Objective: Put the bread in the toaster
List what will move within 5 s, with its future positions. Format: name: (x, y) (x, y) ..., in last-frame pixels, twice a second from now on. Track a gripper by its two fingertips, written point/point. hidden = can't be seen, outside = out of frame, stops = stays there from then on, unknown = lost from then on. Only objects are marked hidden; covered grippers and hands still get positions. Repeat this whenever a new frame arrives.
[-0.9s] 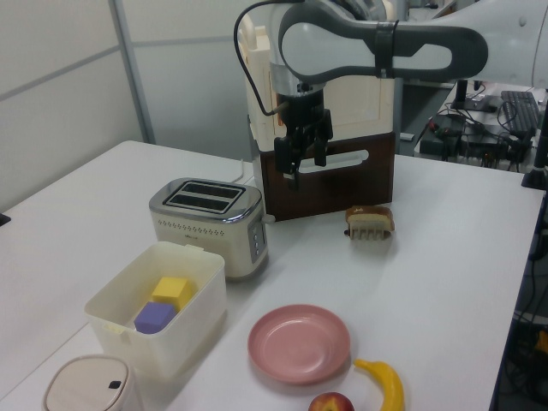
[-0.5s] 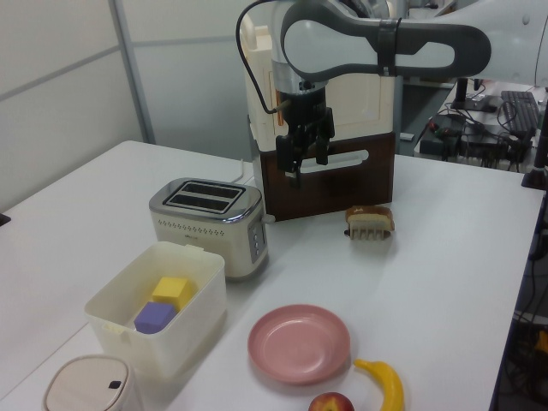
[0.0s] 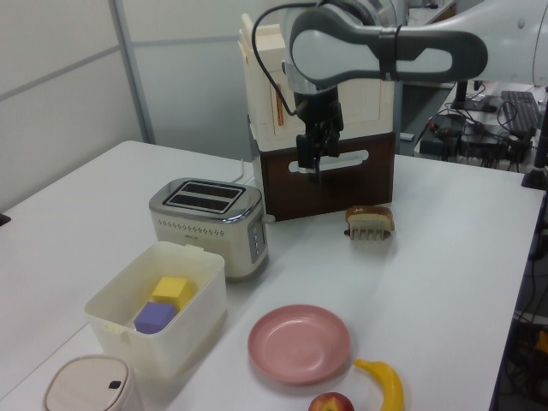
bread slice: (370, 221) (370, 221) (370, 221) (370, 221) (370, 221) (370, 218) (360, 198) (327, 168) (288, 140) (237, 130) (205, 154)
gripper: (333, 158)/(315, 181) (347, 158)/(337, 185) (364, 172)/(359, 199) (373, 196)/(371, 215) (380, 200)/(379, 219) (381, 206)/(381, 211) (372, 186)/(372, 188) (344, 156)/(343, 157) (307, 129)/(307, 131) (250, 120)/(249, 121) (225, 151)/(223, 153)

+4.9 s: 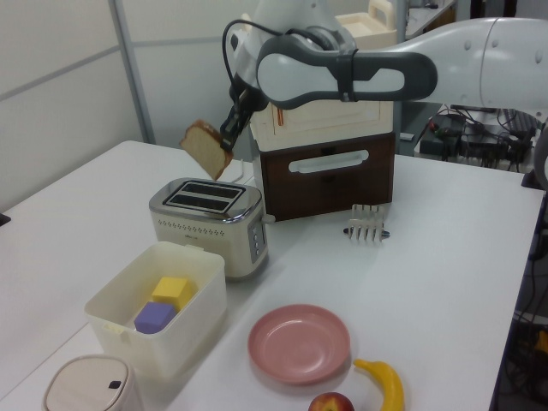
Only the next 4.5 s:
bread slice: (206, 149) (198, 175) (202, 182) (204, 187) (202, 197) (200, 204) (199, 203) (195, 201) (190, 198) (193, 206)
gripper: (227, 146)/(226, 147) (218, 172)/(217, 173) (218, 179)/(217, 181) (228, 184)/(226, 186) (232, 178)/(223, 189) (233, 177)/(223, 189) (214, 195)/(204, 207) (206, 185)/(195, 198) (216, 170)/(205, 181) (220, 169)/(204, 180)

